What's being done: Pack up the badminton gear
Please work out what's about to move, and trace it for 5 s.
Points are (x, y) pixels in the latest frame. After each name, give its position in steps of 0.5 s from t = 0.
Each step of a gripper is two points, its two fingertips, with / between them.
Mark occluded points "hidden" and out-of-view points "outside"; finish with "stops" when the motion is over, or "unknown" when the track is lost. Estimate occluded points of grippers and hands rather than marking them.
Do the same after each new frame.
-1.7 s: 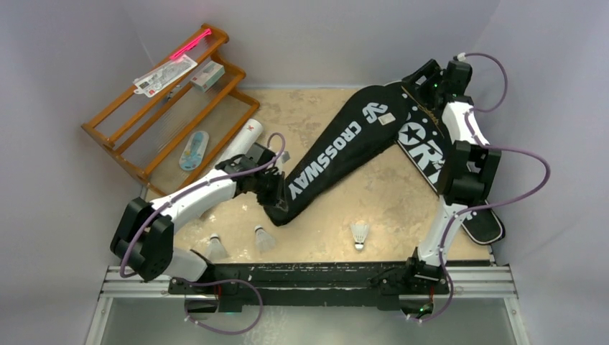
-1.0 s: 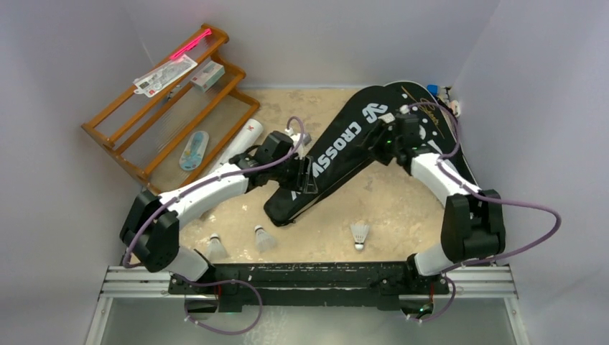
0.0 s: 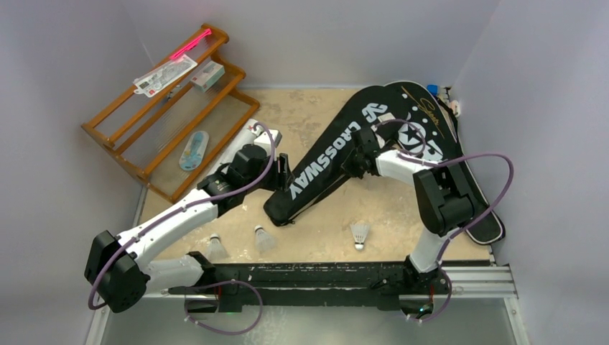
black Crossway racket bag: (343, 147) (384, 137) (412, 146) (420, 156) stops
white shuttlecock tube: (224, 167) (224, 167) (224, 167) (224, 167) (224, 167) (224, 167) (224, 167) (242, 166) (261, 174) (275, 192) (283, 203)
clear tube lid: (255, 124) (255, 124) (255, 124) hidden hidden hidden hidden (296, 123) (310, 139) (332, 170) (342, 192)
left gripper: (289, 187)/(286, 157) (294, 183)/(288, 157) (296, 182)/(288, 158) (287, 178)/(281, 150) (274, 167)/(273, 138) (263, 153)/(270, 126) (255, 149)/(266, 123) (269, 156)/(282, 134) (292, 173)/(294, 149) (308, 196)/(300, 167) (310, 211)/(306, 183)
right gripper: (342, 167)/(350, 175) (391, 131)/(397, 138) (416, 106)/(420, 111) (401, 104)/(405, 121) (374, 123)/(380, 145) (350, 152)/(361, 164) (343, 159)/(357, 169) (343, 162)/(357, 172) (344, 176)/(359, 186) (344, 189)/(362, 201) (346, 195)/(367, 210)

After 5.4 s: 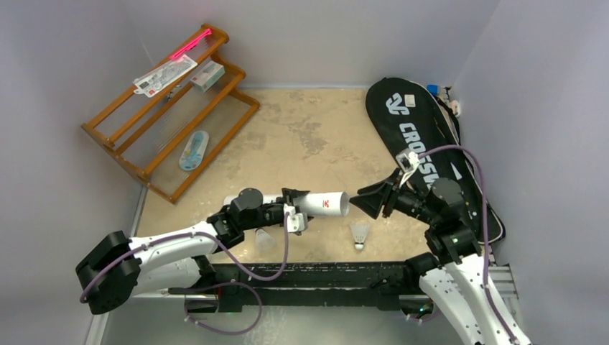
white shuttlecock tube: (286, 205) (296, 205) (300, 201) (296, 192) (290, 198) (289, 197) (290, 197) (289, 197) (282, 195) (275, 195) (287, 162)
clear tube lid: (345, 204) (343, 217) (343, 216) (354, 198) (350, 205) (348, 203) (350, 203) (353, 203) (354, 200) (362, 196) (374, 191)
left gripper: (309, 218)/(308, 193) (312, 223)/(314, 195) (312, 219)/(316, 191) (319, 208)/(320, 182) (321, 215)/(321, 188) (322, 214)/(322, 187) (322, 214)/(322, 188) (318, 212)/(318, 187) (312, 209)/(312, 183) (311, 203)/(307, 178) (321, 155)/(306, 130)
right gripper: (350, 200)/(375, 218) (358, 203)/(373, 220) (368, 200)/(360, 213) (357, 203)/(354, 213) (347, 207)/(350, 212) (344, 208)/(346, 211) (346, 208)/(347, 210) (350, 206)/(351, 208) (355, 202)/(356, 204) (362, 196)/(364, 199) (370, 189)/(376, 193)

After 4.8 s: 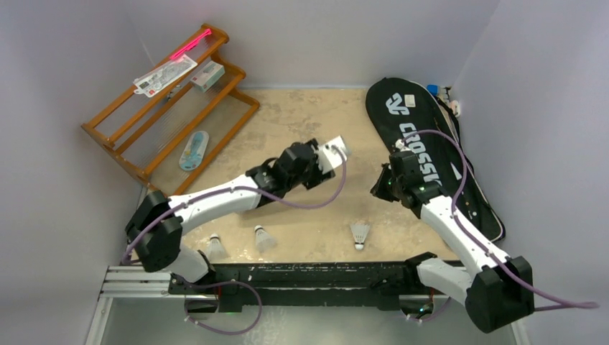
white shuttlecock tube: (288, 175) (285, 136) (281, 144) (275, 163) (272, 173) (274, 177) (274, 178) (274, 177) (278, 177) (291, 174) (297, 174)
white shuttlecock: (360, 235) (360, 235) (360, 235) (360, 235) (360, 235) (360, 235) (360, 235) (361, 235) (357, 205) (368, 148) (355, 131)
left gripper: (329, 174)/(315, 143) (305, 117)/(289, 103) (299, 116)/(277, 109) (299, 145)/(281, 129) (304, 162)/(288, 140) (308, 169)/(292, 143) (309, 172)/(294, 145) (308, 172)/(293, 145) (307, 175)/(292, 146) (315, 176)/(297, 151) (318, 177)/(299, 154)
right gripper: (371, 191)/(374, 194) (367, 185)/(379, 191) (361, 183)/(371, 192) (351, 204)/(366, 207) (342, 221)/(360, 220) (346, 226)/(363, 223) (349, 228)/(362, 225) (352, 229)/(359, 226) (351, 199)/(356, 199) (367, 145)/(369, 148) (354, 129)/(356, 133)

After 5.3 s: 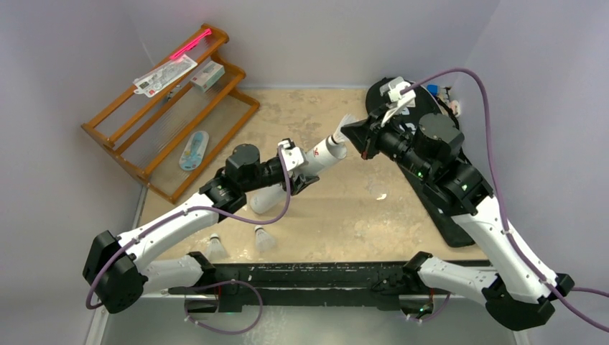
white shuttlecock tube: (298, 174) (300, 173) (301, 169) (298, 157) (285, 145) (270, 139) (261, 143) (259, 146) (264, 152) (273, 161) (283, 171)
white shuttlecock: (264, 239) (264, 239) (264, 239) (264, 239) (264, 239) (264, 239) (264, 239) (262, 238) (277, 223) (305, 200) (332, 177)
left gripper: (319, 177)/(300, 154) (320, 176)/(301, 153) (320, 172)/(300, 150) (314, 158)/(292, 138) (299, 140)/(274, 127) (284, 132)/(257, 123) (276, 134)/(248, 127) (274, 137)/(247, 130) (279, 146)/(255, 135) (289, 161)/(269, 143) (299, 175)/(283, 151)
right gripper: (342, 128)/(344, 132) (337, 139)/(350, 154) (337, 150)/(359, 174) (347, 166)/(367, 187) (331, 205)/(350, 219) (303, 239)/(319, 251) (276, 244)/(292, 258) (266, 241)/(275, 250) (283, 225)/(286, 229) (312, 200)/(314, 203) (341, 175)/(342, 177)

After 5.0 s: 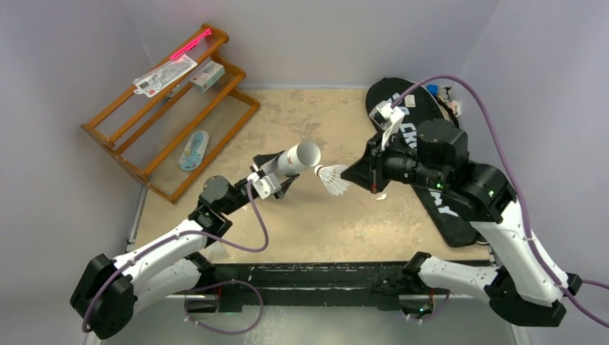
white shuttlecock tube: (283, 171) (286, 177) (288, 179) (284, 173) (267, 166) (269, 162) (287, 160) (300, 165) (317, 169) (337, 168) (348, 168)
white shuttlecock: (332, 177) (324, 175) (320, 174) hidden hidden hidden hidden hidden hidden hidden hidden
left gripper: (299, 175)/(284, 152) (302, 186)/(291, 161) (304, 189)/(293, 163) (301, 178)/(286, 155) (284, 162)/(261, 148) (284, 153)/(257, 145) (299, 153)/(271, 140) (310, 159)/(283, 141) (304, 152)/(285, 143) (271, 164)/(257, 158) (224, 226)/(211, 218)
right gripper: (341, 174)/(343, 177) (331, 174)/(346, 183) (331, 176)/(353, 190) (339, 182)/(361, 199) (329, 194)/(349, 210) (322, 199)/(341, 216) (318, 177)/(315, 199) (315, 162)/(297, 186) (327, 165)/(307, 182) (347, 167)/(325, 178) (360, 167)/(334, 177)

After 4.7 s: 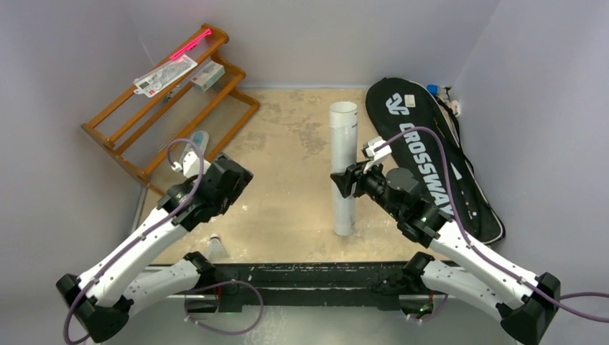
white shuttlecock tube: (344, 168) (350, 168) (356, 169) (359, 170) (359, 171) (358, 172) (356, 172) (347, 169) (326, 163) (317, 158) (324, 154)
white shuttlecock: (217, 248) (217, 248) (217, 248) (217, 248) (223, 247) (235, 240) (244, 227) (249, 203) (248, 177) (247, 168) (247, 173)
left gripper: (252, 176)/(239, 168) (231, 222)/(213, 222) (248, 214)/(219, 230) (239, 213)/(211, 233) (235, 219)/(213, 237) (239, 227)/(222, 241) (246, 217)/(234, 226) (250, 193)/(240, 201) (250, 166)/(240, 176) (251, 156)/(241, 166) (252, 159)/(242, 168)
right gripper: (355, 166)/(331, 176) (363, 167)/(336, 178) (369, 169)/(341, 179) (372, 169)/(343, 180) (373, 170)/(344, 181) (372, 171)/(343, 181) (370, 171)/(341, 181) (360, 168)/(333, 180) (339, 160)/(315, 175) (330, 156)/(307, 170) (337, 151)/(309, 166)

